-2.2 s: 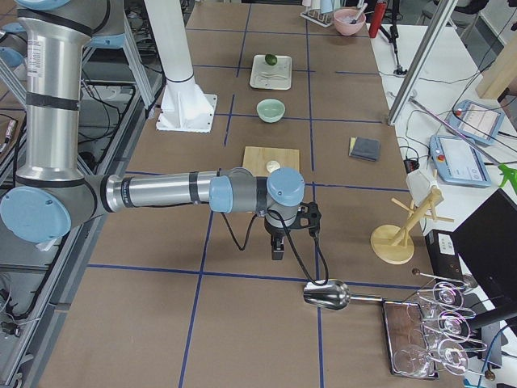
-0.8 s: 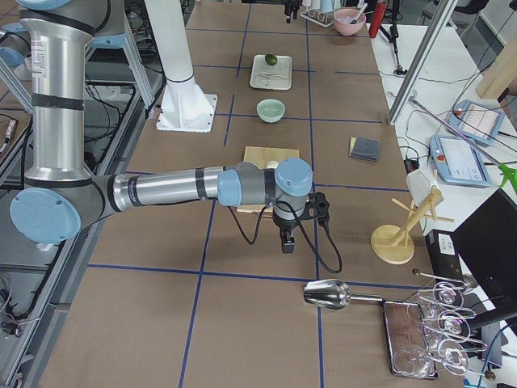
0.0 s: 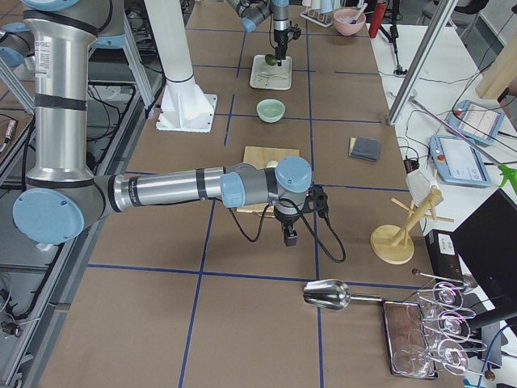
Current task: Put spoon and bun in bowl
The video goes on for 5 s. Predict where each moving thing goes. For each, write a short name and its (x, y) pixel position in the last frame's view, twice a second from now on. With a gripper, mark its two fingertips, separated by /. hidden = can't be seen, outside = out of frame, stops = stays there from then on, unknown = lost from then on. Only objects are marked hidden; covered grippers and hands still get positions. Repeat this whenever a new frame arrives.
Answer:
white spoon: (274, 77) (274, 77) (274, 77) (274, 77) (274, 77) (274, 77) (274, 78) (276, 84) (277, 93) (277, 103) (278, 112)
robot's left gripper: (283, 61)/(278, 67) (285, 69)/(281, 77) (284, 71)/(281, 78) (283, 73)/(281, 79) (282, 74)/(280, 80) (280, 76)/(279, 80) (278, 78)/(277, 79) (283, 83)/(283, 84) (284, 99)/(284, 100) (281, 106)/(281, 107) (288, 94)/(285, 100)
robot's right gripper: (282, 214)/(287, 240) (280, 214)/(286, 240) (280, 215)/(285, 241) (279, 216)/(285, 241) (279, 216)/(285, 241) (280, 216)/(285, 242) (281, 216)/(286, 242) (281, 212)/(287, 238) (282, 209)/(288, 235) (282, 208)/(288, 233) (292, 191)/(298, 215)

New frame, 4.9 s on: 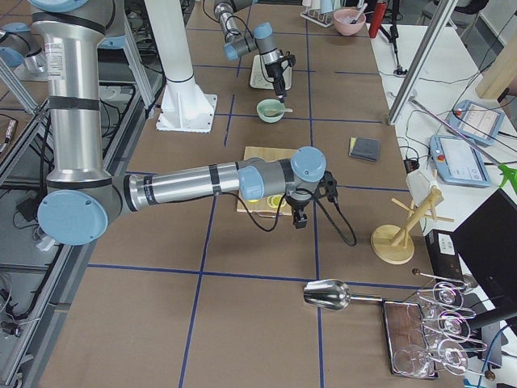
white bun: hidden hidden (273, 167) (273, 167) (273, 167) (273, 167) (276, 155) (278, 139) (277, 118) (274, 105) (268, 109)
robot's left gripper: (285, 98)/(283, 103) (299, 80)/(294, 86) (301, 76)/(297, 82) (302, 75)/(297, 82) (302, 75)/(297, 82) (302, 75)/(298, 82) (302, 75)/(297, 81) (303, 66)/(298, 72) (303, 55)/(299, 59) stops
robot's right gripper: (290, 196)/(296, 221) (295, 168)/(299, 190) (284, 153)/(283, 171) (276, 154)/(275, 171) (275, 158)/(274, 174) (274, 163)/(273, 174) (274, 160)/(274, 169) (284, 125)/(282, 135) (283, 103)/(280, 112) (275, 101)/(273, 109) (273, 102)/(270, 111)

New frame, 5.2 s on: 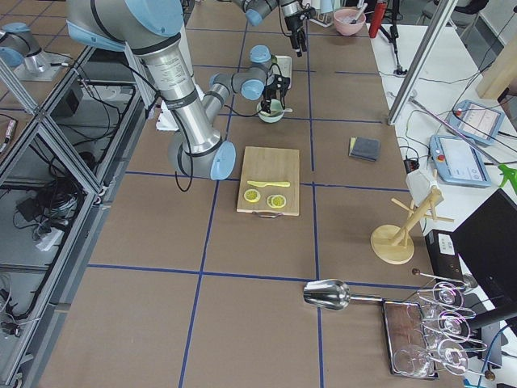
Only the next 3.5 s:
robot's left gripper: (304, 53)/(300, 58) (303, 52)/(298, 58) (314, 28)/(307, 37) outside/(309, 6) outside/(296, 5) (297, 2)/(293, 7) (296, 2)/(292, 8) outside/(293, 3)
robot's right gripper: (274, 100)/(269, 112) (278, 98)/(272, 114) (302, 129)/(298, 147) (314, 173)/(316, 194) (309, 213)/(313, 238) (306, 229)/(310, 256) (305, 229)/(309, 256) (295, 227)/(298, 254)

